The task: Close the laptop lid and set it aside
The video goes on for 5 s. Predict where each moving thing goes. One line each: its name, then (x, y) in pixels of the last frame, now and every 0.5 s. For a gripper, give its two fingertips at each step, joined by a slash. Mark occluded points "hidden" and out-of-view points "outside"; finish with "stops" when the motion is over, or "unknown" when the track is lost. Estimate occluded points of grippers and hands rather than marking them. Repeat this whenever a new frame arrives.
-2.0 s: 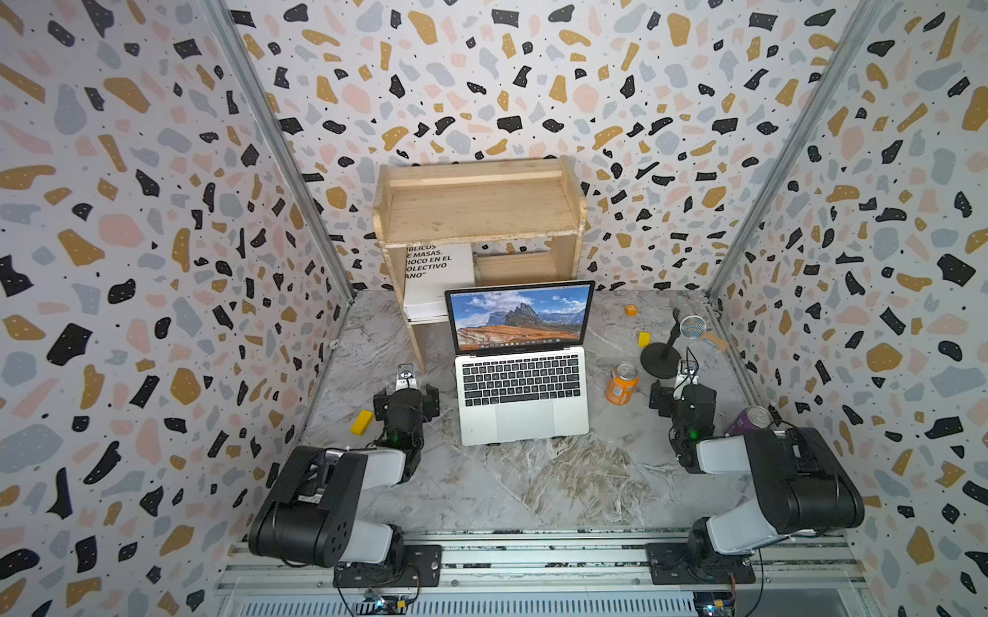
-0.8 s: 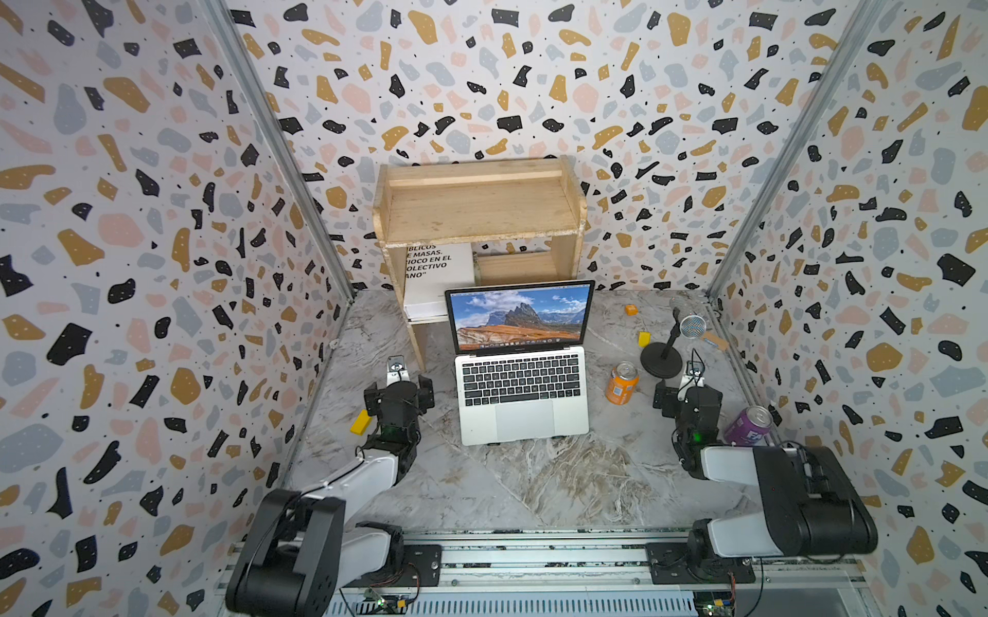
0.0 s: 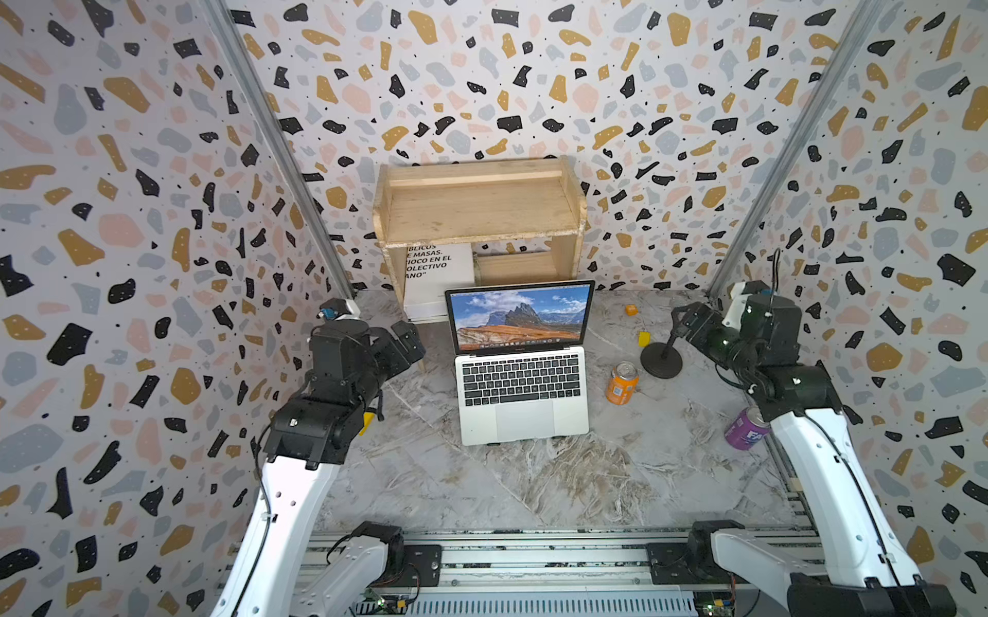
left gripper: (404, 322)/(425, 352) (423, 293)/(442, 321) (423, 276)/(443, 302) (437, 266)/(455, 290) (447, 268)/(463, 291) (454, 273)/(469, 296) stops
right gripper: (684, 307)/(673, 324) (622, 259)/(610, 276) (596, 259)/(584, 278) (593, 257)/(580, 278) stops

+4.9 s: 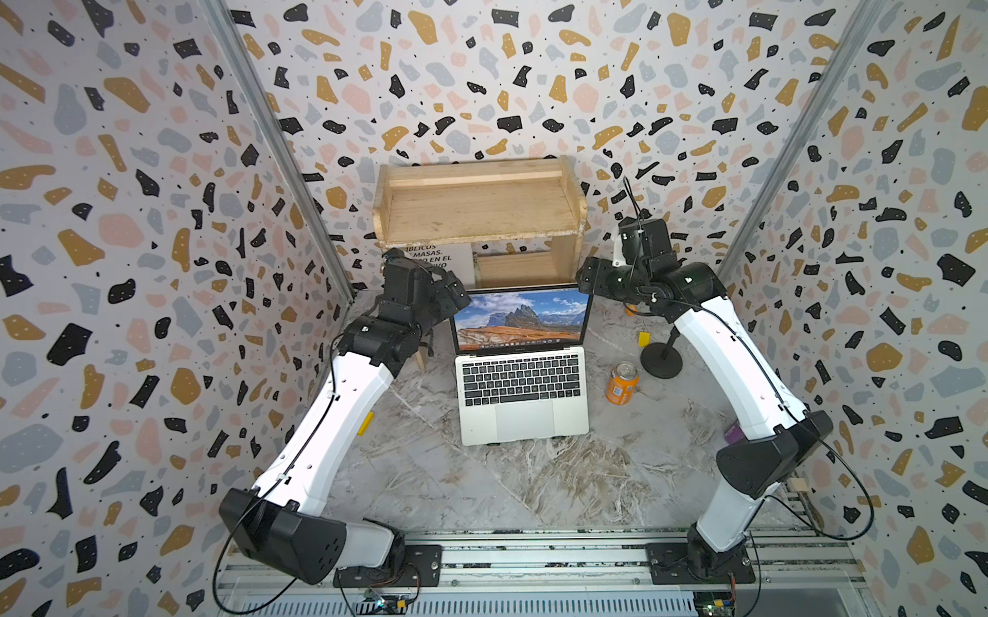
silver laptop: (522, 364) (522, 367) (522, 369) (522, 372) (522, 376) (523, 380) (523, 384) (523, 389) stops
left gripper: (455, 278)/(469, 301) (455, 284)/(469, 307) (455, 288)/(468, 313) (455, 296)/(468, 319) (457, 305)/(468, 328) (458, 313)/(468, 336) (459, 324)/(468, 346) (459, 337)/(467, 358) (459, 348)/(466, 368) (460, 356)/(466, 376) (460, 362)/(466, 383)
right gripper: (587, 261)/(577, 282) (587, 265)/(576, 287) (588, 270)/(577, 292) (588, 276)/(577, 296) (590, 284)/(579, 304) (592, 292)/(581, 312) (592, 301)/(582, 320) (591, 310)/(582, 328) (591, 317)/(582, 336) (592, 326)/(583, 345) (594, 335)/(584, 353)

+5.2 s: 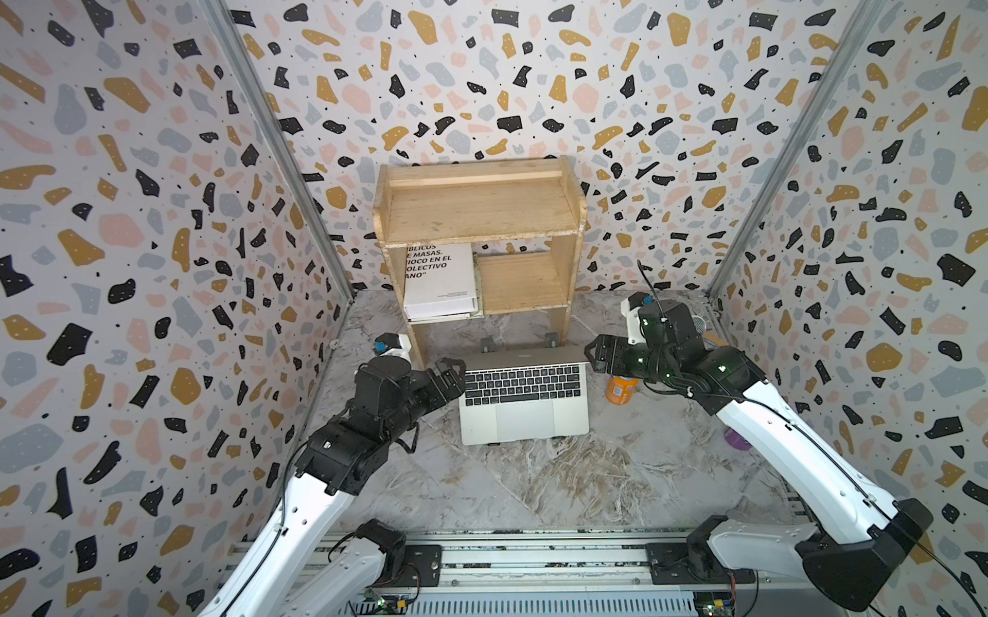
left gripper: (460, 364)/(466, 386) (462, 372)/(468, 393) (462, 377)/(468, 399) (463, 380)/(469, 403) (463, 384)/(469, 407) (463, 391)/(469, 413) (463, 403)/(467, 424) (465, 409)/(468, 430) (465, 413)/(468, 434) stops
right gripper: (594, 338)/(585, 356) (596, 347)/(587, 366) (599, 354)/(590, 371) (601, 358)/(592, 375) (601, 362)/(593, 379) (602, 369)/(594, 386) (600, 378)/(592, 395) (597, 385)/(591, 402) (594, 389)/(588, 407) (592, 393)/(585, 411) (587, 395)/(583, 414)

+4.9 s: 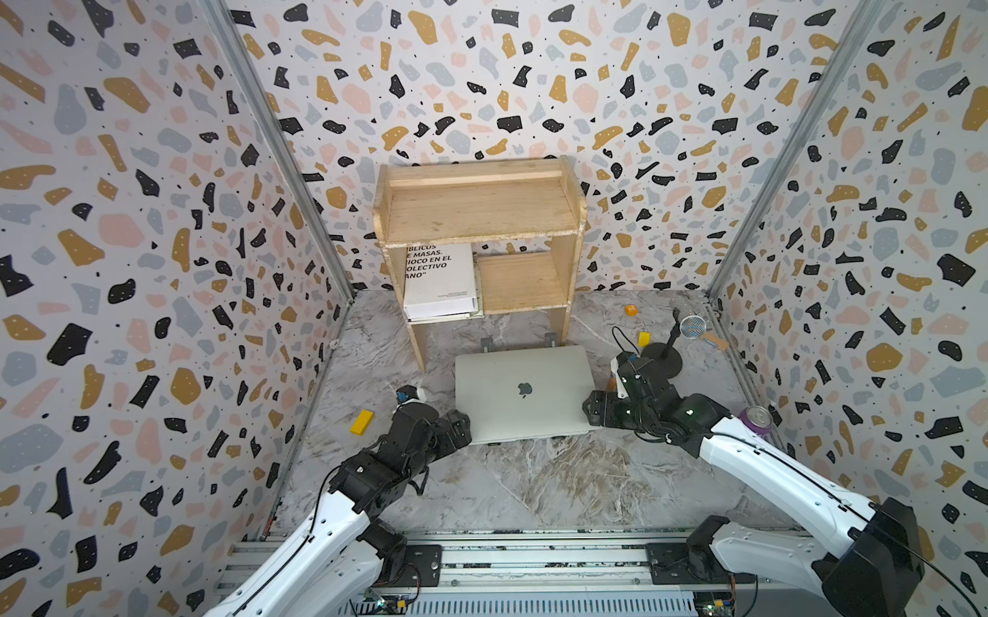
left gripper: (466, 416)/(471, 438) (468, 416)/(472, 438) (469, 416)/(476, 438) (469, 415)/(477, 437) (471, 415)/(479, 436) (472, 413)/(480, 435) (473, 413)/(482, 435) (474, 413)/(483, 435) (477, 410)/(485, 431) (481, 406)/(490, 428) (485, 397)/(493, 418)
right gripper: (588, 395)/(584, 413) (585, 395)/(580, 415) (580, 395)/(576, 416) (577, 395)/(574, 416) (575, 396)/(572, 418) (572, 397)/(569, 418) (569, 398)/(566, 420) (568, 398)/(565, 419) (565, 395)/(563, 418) (563, 393)/(561, 416) (560, 388)/(558, 411)

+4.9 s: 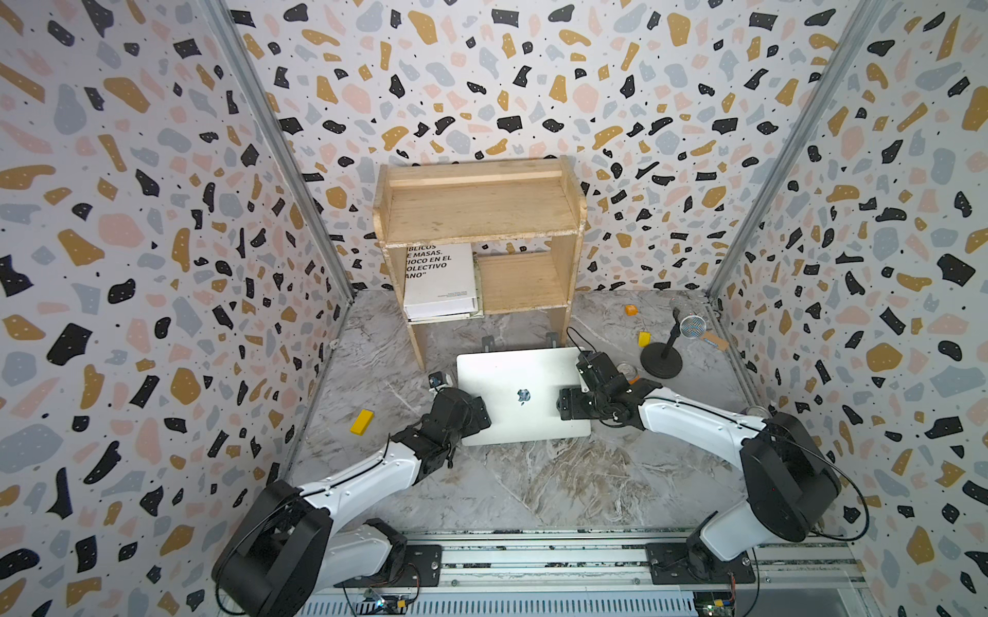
left gripper: (483, 401)/(491, 423) (490, 385)/(498, 407) (493, 380)/(500, 403) (494, 376)/(500, 399) (493, 374)/(500, 397) (492, 378)/(499, 401) (490, 388)/(497, 411) (488, 400)/(494, 423) (490, 404)/(495, 428) (493, 409)/(495, 433) (495, 410)/(497, 435)
right gripper: (560, 390)/(559, 413) (558, 380)/(556, 405) (557, 375)/(556, 399) (557, 369)/(556, 393) (558, 367)/(557, 391) (557, 370)/(556, 393) (557, 378)/(555, 401) (560, 393)/(558, 413) stops

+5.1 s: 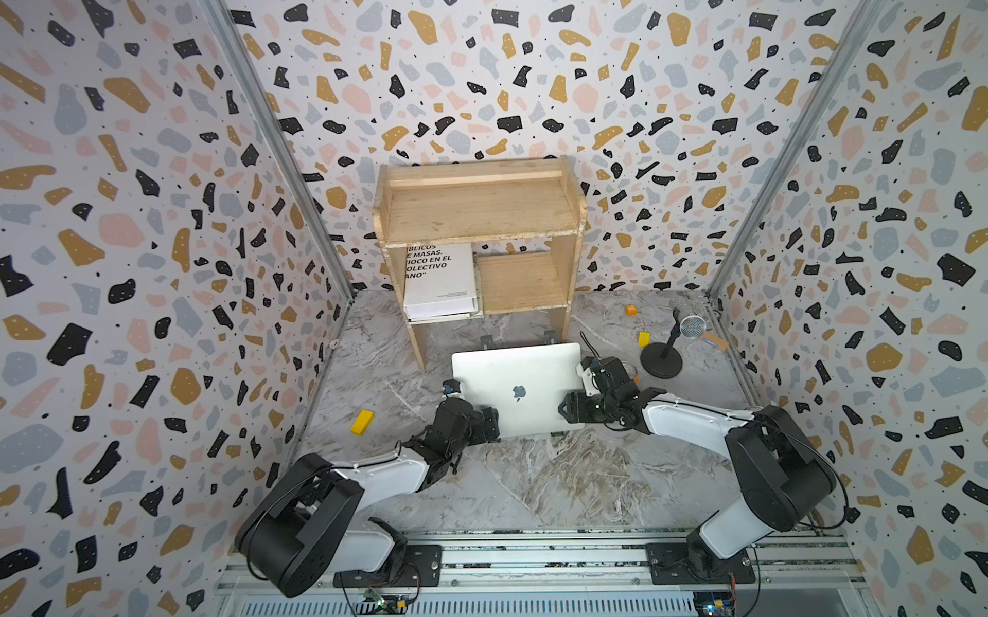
silver laptop: (519, 393) (517, 389) (516, 381) (515, 378) (515, 375) (516, 374) (514, 372) (512, 369) (510, 362) (509, 354) (508, 344)
left gripper: (496, 410)/(497, 435) (496, 410)/(499, 435) (496, 407)/(499, 433) (489, 403)/(492, 428) (484, 399)/(488, 424) (480, 395)/(484, 419) (476, 391)/(480, 415) (472, 388)/(476, 412) (468, 383)/(472, 407) (463, 374)/(467, 399) (462, 363)/(463, 390)
right gripper: (563, 395)/(559, 413) (563, 390)/(559, 409) (568, 384)/(562, 401) (571, 383)/(565, 396) (574, 383)/(568, 393) (575, 382)/(572, 391) (576, 378)/(574, 388) (577, 372)/(575, 381) (579, 365)/(578, 373) (580, 358)/(579, 366) (582, 352)/(581, 360)

